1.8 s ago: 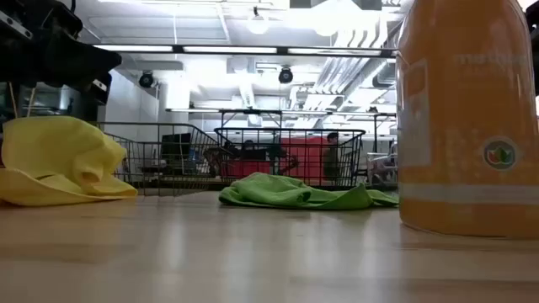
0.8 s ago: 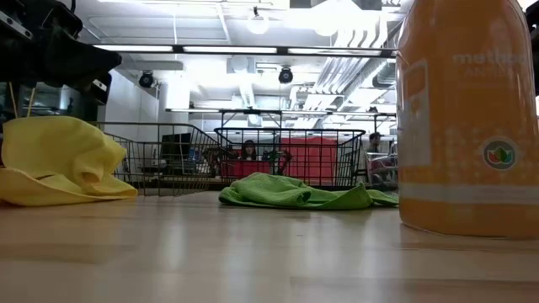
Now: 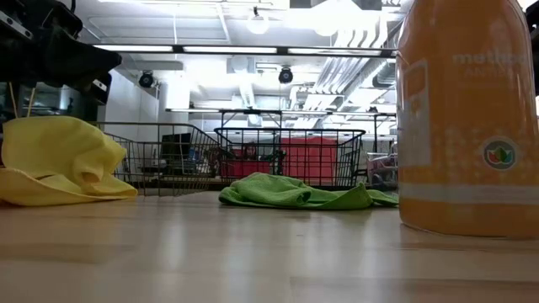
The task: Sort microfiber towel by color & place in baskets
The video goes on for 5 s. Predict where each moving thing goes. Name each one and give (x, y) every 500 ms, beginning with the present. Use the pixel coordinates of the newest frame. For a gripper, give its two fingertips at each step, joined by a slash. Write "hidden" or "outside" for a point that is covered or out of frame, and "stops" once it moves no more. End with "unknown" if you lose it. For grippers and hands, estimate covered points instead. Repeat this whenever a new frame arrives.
robot's right gripper: (435, 86)/(435, 86) (435, 86)/(435, 86) (435, 86)/(435, 86) (435, 86)/(435, 86) (427, 40)/(427, 40) outside outside outside outside outside outside

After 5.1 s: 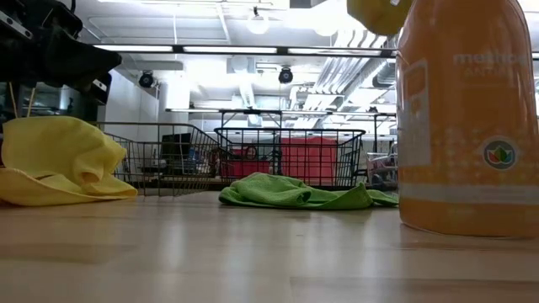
bunched yellow towel: (387, 8) (397, 75) (407, 142) (409, 166) (409, 181) stops
green towel: hidden hidden hidden hidden hidden hidden hidden hidden (527, 40) (384, 13) (286, 63)
robot's right gripper: outside (431, 88)/(431, 88) (436, 132)/(436, 132) (426, 137)/(433, 133) (439, 69)/(442, 95) outside outside outside outside outside (302, 72)/(302, 72)

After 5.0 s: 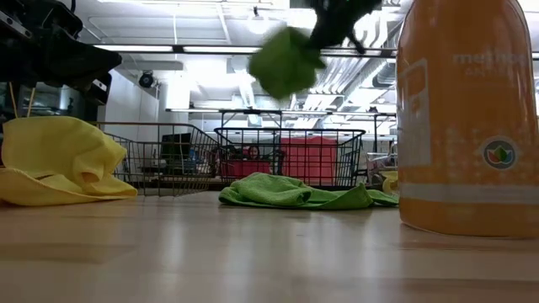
green towel: (286, 63) (277, 138) (272, 175) stops
green towel: (302, 194) (302, 194) (302, 194) (302, 194) (302, 194) (302, 194) (302, 194) (301, 194) (296, 178) (275, 88) (271, 104)
robot's left gripper: (118, 60)/(118, 60) (119, 60)/(118, 60) (119, 60)/(118, 60) (134, 9)/(134, 9) (204, 3)/(204, 3) (246, 65)/(249, 53) (282, 129)/(286, 127) (276, 186)/(278, 191) (247, 213)/(247, 214) (265, 58)/(265, 58) (264, 86)/(264, 86)
robot's right gripper: (302, 72)/(302, 72) (284, 117)/(293, 123) (294, 54)/(308, 78) (385, 44)/(398, 72) (428, 29)/(444, 49) (475, 55)/(483, 78) (444, 26)/(452, 51) (433, 14)/(443, 42) (426, 10)/(438, 40) outside/(427, 27) outside/(417, 17)

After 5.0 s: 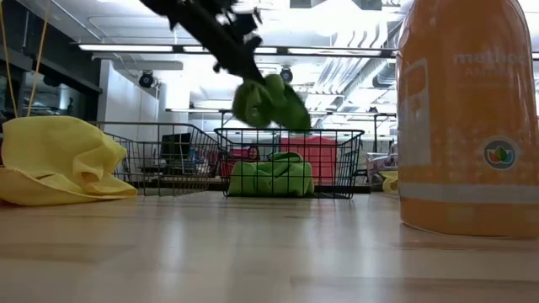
green towel: (271, 104) (282, 141) (282, 152) (282, 160) stops
yellow towel: (61, 164) (61, 164) (61, 164) (61, 164) (61, 164) (87, 135) (204, 71) (344, 46) (377, 60) (375, 61) (353, 50)
robot's left gripper: (264, 86)/(264, 86) (275, 117)/(278, 117) (224, 79)/(232, 68) (50, 84)/(63, 84) (54, 125)/(67, 129) (95, 116)/(97, 115) outside outside outside outside outside
robot's right gripper: outside/(417, 17) outside/(416, 15) outside/(416, 16) outside/(416, 15) outside/(416, 15) outside/(415, 13) outside outside outside outside outside

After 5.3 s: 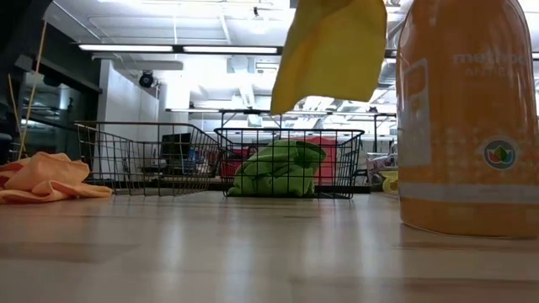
yellow towel: (332, 49) (303, 39) (286, 27) (267, 17) (348, 43) (389, 95) (407, 130) (408, 154) (408, 168) stops
robot's right gripper: outside outside/(333, 3) outside outside outside (398, 62)/(398, 62) (413, 134)/(413, 134) (417, 150)/(424, 152) (397, 94)/(413, 106) (379, 60)/(387, 88) (373, 58)/(381, 85)

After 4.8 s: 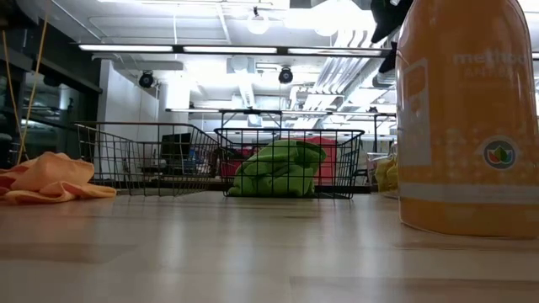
green towel: (282, 160) (282, 160) (282, 160) (282, 160) (282, 160) (283, 163) (284, 167) stops
green towel: hidden hidden hidden hidden (25, 61) (117, 75) (227, 110) (292, 136) (290, 141) (291, 148) (291, 148)
robot's left gripper: outside outside outside outside outside outside (275, 16)/(275, 16) (278, 103)/(279, 103) (236, 57)/(239, 49) (65, 121)/(59, 122) (57, 180)/(64, 188)
robot's right gripper: (372, 58)/(381, 85) (373, 59)/(381, 85) (373, 59)/(381, 85) (373, 59)/(381, 85) (372, 59)/(381, 85) (351, 42)/(360, 71) outside/(358, 8) outside/(359, 13) outside/(357, 15) stops

